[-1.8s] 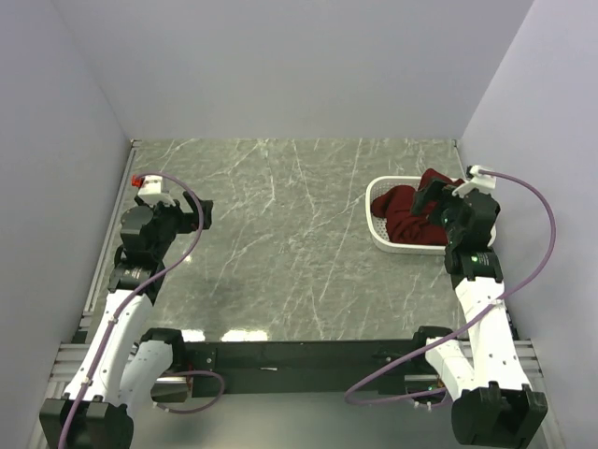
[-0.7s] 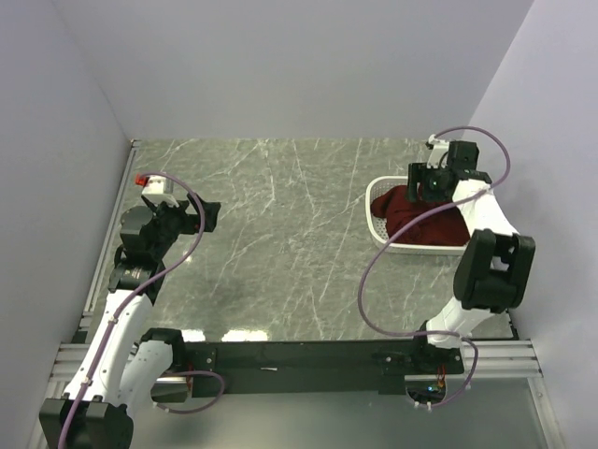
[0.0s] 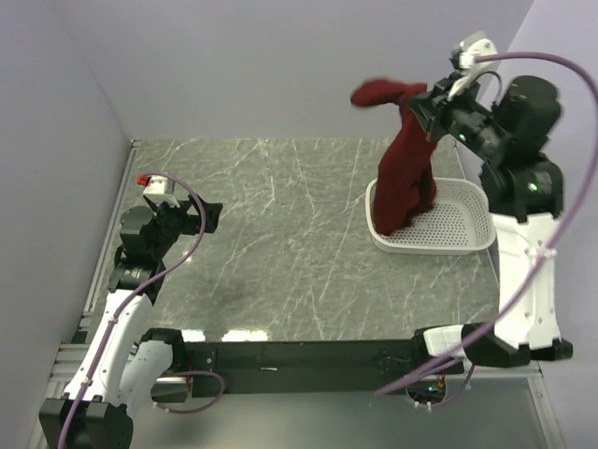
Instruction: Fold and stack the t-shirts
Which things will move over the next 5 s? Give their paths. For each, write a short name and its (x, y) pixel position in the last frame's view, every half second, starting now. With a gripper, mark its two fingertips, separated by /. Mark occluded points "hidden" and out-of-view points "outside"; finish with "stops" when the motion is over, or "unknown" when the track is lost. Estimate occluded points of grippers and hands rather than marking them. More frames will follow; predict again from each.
dark red t-shirt: (404, 164) (352, 180) (287, 203) (285, 195) (294, 222) (296, 235) stops
white perforated basket: (431, 215) (431, 215) (431, 215) (431, 215) (431, 215) (431, 215) (431, 215) (432, 206) (436, 195) (438, 188) (437, 186)
robot's left gripper: (191, 202)/(220, 204) (251, 213)/(266, 232) (266, 219)/(280, 250) (211, 209)/(242, 229) (213, 213)/(244, 231) (216, 219)/(247, 235) (220, 222)/(250, 239) stops
robot's right gripper: (405, 98)/(405, 98) (366, 85)/(366, 85) (289, 104)/(289, 104) (305, 88)/(305, 88) (292, 150)/(308, 132) (359, 220)/(382, 207) (356, 210)/(372, 205) (370, 215)/(374, 213) (397, 239)/(399, 235) (427, 230)/(440, 215) (397, 189)/(419, 185)

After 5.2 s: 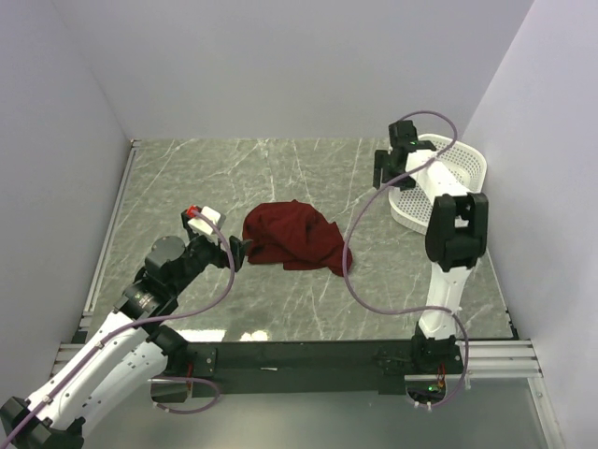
white perforated basket: (437, 185) (440, 181) (444, 175) (448, 168) stops
robot's left gripper: (220, 222)/(250, 239) (221, 223)/(251, 240) (221, 223)/(251, 240) (222, 224)/(252, 240) (223, 223)/(252, 241) (245, 228)/(268, 251) (240, 228)/(266, 245) (226, 252)/(253, 250) (239, 248)/(256, 244) (243, 237)/(243, 237) (221, 224)/(234, 221)
robot's right gripper: (380, 188)/(400, 189) (396, 192)/(398, 192) (410, 195)/(411, 195) (414, 184)/(415, 184) (409, 190)/(424, 185) (371, 196)/(388, 179) (320, 232)/(328, 223) (304, 213)/(313, 211) (307, 218)/(314, 217) (314, 218)/(314, 218) (324, 184)/(324, 184)

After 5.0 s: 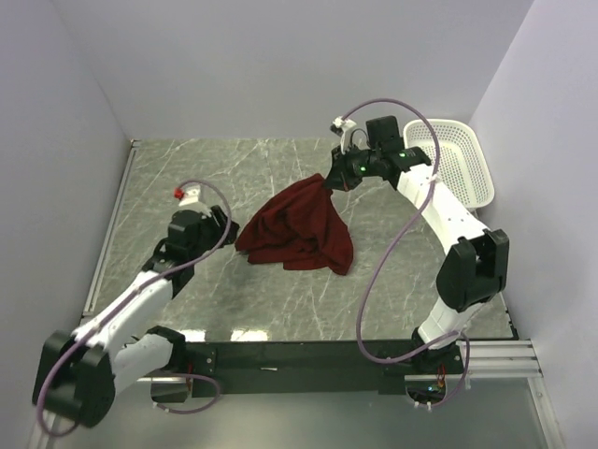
dark red t-shirt: (300, 228) (300, 232) (299, 219) (297, 191) (294, 200) (294, 228) (294, 235) (295, 200) (298, 132) (304, 236) (304, 239)
robot's left gripper: (223, 228)/(238, 225) (231, 250)/(256, 246) (243, 230)/(243, 230) (197, 148)/(197, 148) (138, 103)/(138, 103) (184, 92)/(184, 92) (256, 168)/(256, 168) (251, 82)/(251, 82) (207, 112)/(207, 112) (250, 272)/(263, 285) (243, 232)/(269, 229)
robot's right gripper: (324, 185)/(324, 185) (324, 196)/(324, 196) (331, 194)/(331, 194) (365, 136)/(365, 136) (405, 113)/(405, 113) (388, 137)/(388, 137) (349, 186)/(349, 186) (352, 98)/(352, 98) (403, 137)/(403, 137) (376, 262)/(383, 245) (356, 230)/(365, 218)

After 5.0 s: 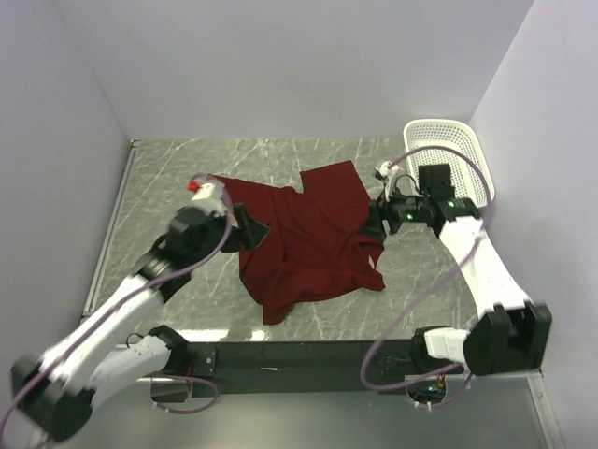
dark red t-shirt: (304, 239) (304, 239) (304, 239) (304, 239) (302, 240) (302, 240) (302, 240) (302, 240) (302, 240) (296, 242) (280, 248)
robot's left gripper: (242, 230)/(267, 228) (258, 224)/(273, 221) (260, 220)/(270, 220) (263, 218)/(263, 218) (240, 231)/(245, 231) (235, 239)/(240, 237) (234, 237)/(241, 235) (230, 232)/(238, 229) (236, 234)/(236, 234) (210, 241)/(210, 241) (162, 273)/(162, 273)
robot's right gripper: (357, 231)/(366, 218) (355, 228)/(365, 220) (359, 226)/(368, 218) (359, 225)/(369, 218) (358, 226)/(368, 219) (359, 226)/(368, 219) (359, 227)/(368, 219) (359, 228)/(368, 221) (359, 229)/(368, 221) (359, 229)/(367, 221) (354, 249)/(357, 237)

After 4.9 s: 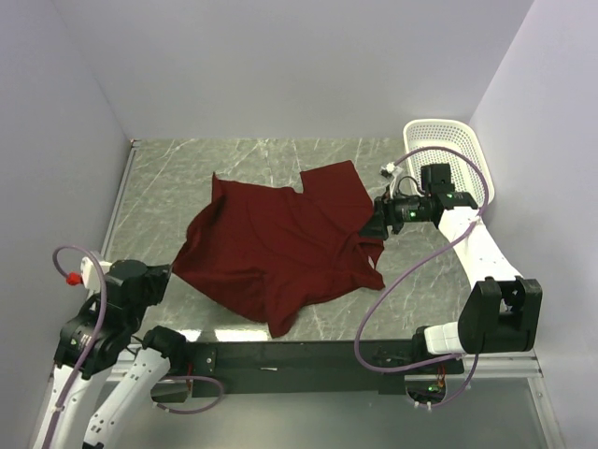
dark red t-shirt: (284, 246) (271, 252) (267, 255) (265, 256) (265, 256) (265, 256) (265, 257) (267, 261) (271, 267) stops
robot's left gripper: (169, 266)/(169, 266) (143, 278)/(145, 266) (132, 280)/(139, 257) (147, 247)/(165, 228) (148, 250)/(166, 233) (155, 251)/(173, 234) (155, 251)/(172, 234) (156, 251)/(173, 234) (170, 231)/(190, 214) (176, 205)/(197, 187) (174, 197)/(188, 186)
robot's right gripper: (358, 233)/(366, 224) (336, 299)/(331, 279) (286, 304)/(279, 286) (273, 304)/(269, 288) (276, 295)/(274, 281) (276, 292)/(274, 281) (279, 289)/(279, 289) (309, 300)/(309, 300) (371, 340)/(361, 324) (342, 204)/(350, 197) (336, 173)/(346, 173)

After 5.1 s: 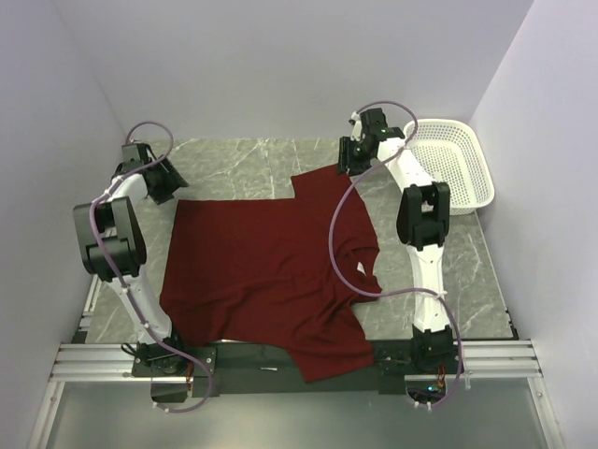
dark red t-shirt: (273, 269) (273, 269) (273, 269) (273, 269) (273, 269) (275, 266) (280, 256) (281, 247) stops
robot's left gripper: (173, 196)/(187, 185) (175, 204)/(188, 195) (176, 204)/(187, 197) (180, 204)/(185, 202) (183, 204)/(184, 204) (185, 203)/(185, 203) (188, 179)/(188, 179) (181, 172)/(191, 163) (164, 166)/(183, 153) (178, 208)/(193, 197) (176, 191)/(190, 183)
robot's right gripper: (336, 175)/(347, 175) (336, 180)/(347, 183) (338, 179)/(349, 183) (343, 181)/(354, 184) (347, 185)/(356, 187) (350, 189)/(350, 189) (354, 156)/(354, 156) (352, 145)/(365, 145) (343, 176)/(357, 171) (353, 185)/(367, 183) (353, 174)/(368, 173)

